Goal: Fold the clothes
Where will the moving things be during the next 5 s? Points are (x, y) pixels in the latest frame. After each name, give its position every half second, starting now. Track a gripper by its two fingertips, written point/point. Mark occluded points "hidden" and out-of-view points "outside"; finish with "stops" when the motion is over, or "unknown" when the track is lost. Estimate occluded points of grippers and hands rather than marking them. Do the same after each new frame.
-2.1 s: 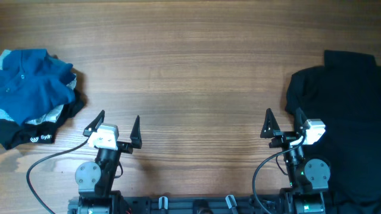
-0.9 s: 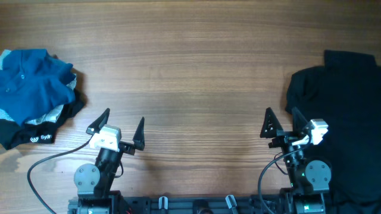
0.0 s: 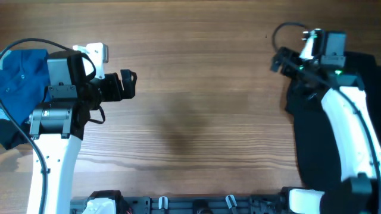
black polo shirt: (344, 130) (344, 131) (271, 111) (268, 111) (264, 111) (224, 109) (192, 107) (199, 103) (213, 95) (204, 96) (189, 94)
robot's left gripper: (103, 78)/(135, 76) (111, 77)/(141, 77) (99, 71)/(132, 72) (161, 74)/(185, 79) (184, 84)/(192, 87) (171, 88)/(171, 88) (89, 79)/(109, 71) (99, 76)/(118, 69) (134, 65)/(151, 64) (127, 84)/(132, 83) (101, 75)/(121, 68)
robot's right gripper: (276, 58)/(302, 70) (291, 76)/(292, 77) (175, 95)/(190, 91) (259, 63)/(278, 74) (263, 72)/(283, 84) (268, 72)/(291, 85) (274, 99)/(290, 110) (283, 80)/(283, 80) (302, 49)/(316, 63) (304, 64)/(325, 80) (267, 63)/(269, 64)

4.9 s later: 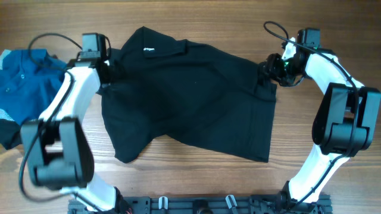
black polo shirt: (187, 95) (198, 88) (198, 88) (206, 91) (214, 93) (214, 93) (202, 103) (202, 103) (203, 102) (206, 98) (206, 98)
robot's left gripper: (103, 84)/(123, 77) (100, 79)/(123, 70) (100, 88)/(123, 79) (95, 105)/(117, 96) (108, 117)/(130, 107) (146, 138)/(153, 134) (111, 140)/(122, 128) (115, 122)/(125, 114) (106, 110)/(123, 99) (113, 84)/(132, 76) (133, 71)/(135, 71)
robot's right gripper: (260, 70)/(271, 76) (283, 39)/(298, 55) (275, 113)/(287, 123) (283, 133)/(283, 133) (300, 98)/(319, 116) (297, 91)/(315, 108) (291, 106)/(307, 120) (286, 81)/(287, 82) (280, 59)/(281, 60) (280, 29)/(284, 37) (269, 55)/(280, 63)

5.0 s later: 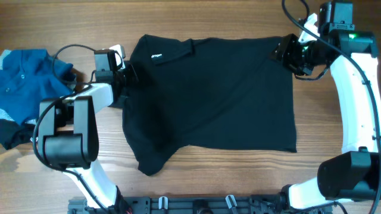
black polo shirt: (206, 98) (180, 92) (179, 92) stops
robot's left gripper: (133, 71)/(135, 71) (106, 69)/(117, 63) (114, 130)/(123, 123) (134, 166)/(139, 159) (126, 170)/(127, 167) (119, 140)/(119, 140) (123, 147)/(129, 139) (123, 147)/(131, 139) (128, 169)/(137, 156) (123, 143)/(123, 142) (120, 171)/(127, 160)
robot's right gripper: (269, 55)/(280, 63) (265, 101)/(277, 108) (262, 109)/(277, 117) (261, 107)/(278, 116) (261, 106)/(278, 116) (262, 132)/(277, 144) (258, 138)/(271, 148) (261, 145)/(263, 147) (266, 128)/(267, 128) (267, 134)/(268, 135) (268, 130)/(268, 131)

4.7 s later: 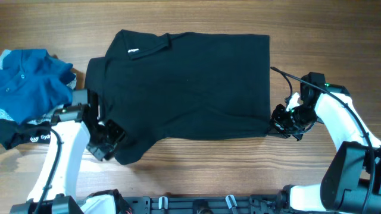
black polo shirt: (178, 90) (179, 89) (179, 88) (180, 87) (182, 77) (183, 74) (183, 74) (183, 74) (188, 81) (190, 83) (191, 84)
robot's left gripper: (118, 153)/(127, 143) (120, 167)/(127, 156) (116, 162)/(120, 156) (111, 142)/(111, 142) (108, 90)/(108, 90) (110, 89)/(115, 83) (106, 110)/(118, 103) (104, 92)/(104, 92) (103, 91)/(103, 91) (97, 96)/(108, 90) (114, 93)/(124, 89)
robot's right gripper: (268, 132)/(268, 133) (268, 130)/(268, 130) (268, 130)/(268, 130) (271, 131)/(272, 131) (270, 107)/(271, 107) (266, 87)/(278, 98) (268, 112)/(278, 120) (267, 110)/(278, 118) (270, 129)/(270, 130) (273, 130)/(283, 136) (261, 121)/(270, 128)

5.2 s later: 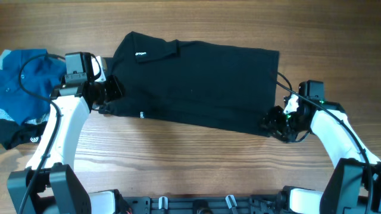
robot's left gripper: (114, 93)/(124, 88) (114, 93)/(124, 88) (113, 92)/(125, 88) (113, 93)/(125, 88) (113, 92)/(125, 88) (138, 103)/(147, 101) (149, 96)/(149, 96) (138, 113)/(150, 111) (146, 102)/(148, 102) (147, 90)/(149, 89) (149, 95)/(149, 95)
robot's right gripper: (258, 123)/(269, 133) (263, 123)/(265, 125) (255, 127)/(264, 135) (257, 125)/(262, 130) (263, 106)/(264, 106) (260, 98)/(267, 106) (259, 103)/(268, 111) (260, 105)/(269, 114) stops

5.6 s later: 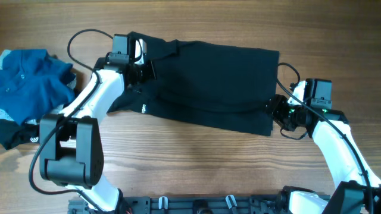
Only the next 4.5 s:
black polo shirt: (189, 83) (189, 83) (191, 83) (191, 83) (191, 83) (195, 85) (202, 89) stops
robot's left gripper: (153, 73)/(154, 73) (152, 87)/(152, 87) (126, 99)/(130, 98) (113, 102)/(119, 100) (107, 101)/(120, 95) (106, 104)/(119, 98) (112, 98)/(126, 94) (127, 98)/(127, 98) (116, 90)/(125, 88) (146, 57)/(157, 57)
robot's right gripper: (260, 105)/(271, 114) (261, 106)/(272, 115) (267, 106)/(280, 115) (270, 105)/(270, 105) (274, 101)/(287, 111) (264, 124)/(269, 128) (284, 134)/(285, 134) (285, 133)/(285, 134) (282, 133)/(293, 142) (295, 74)/(307, 84)

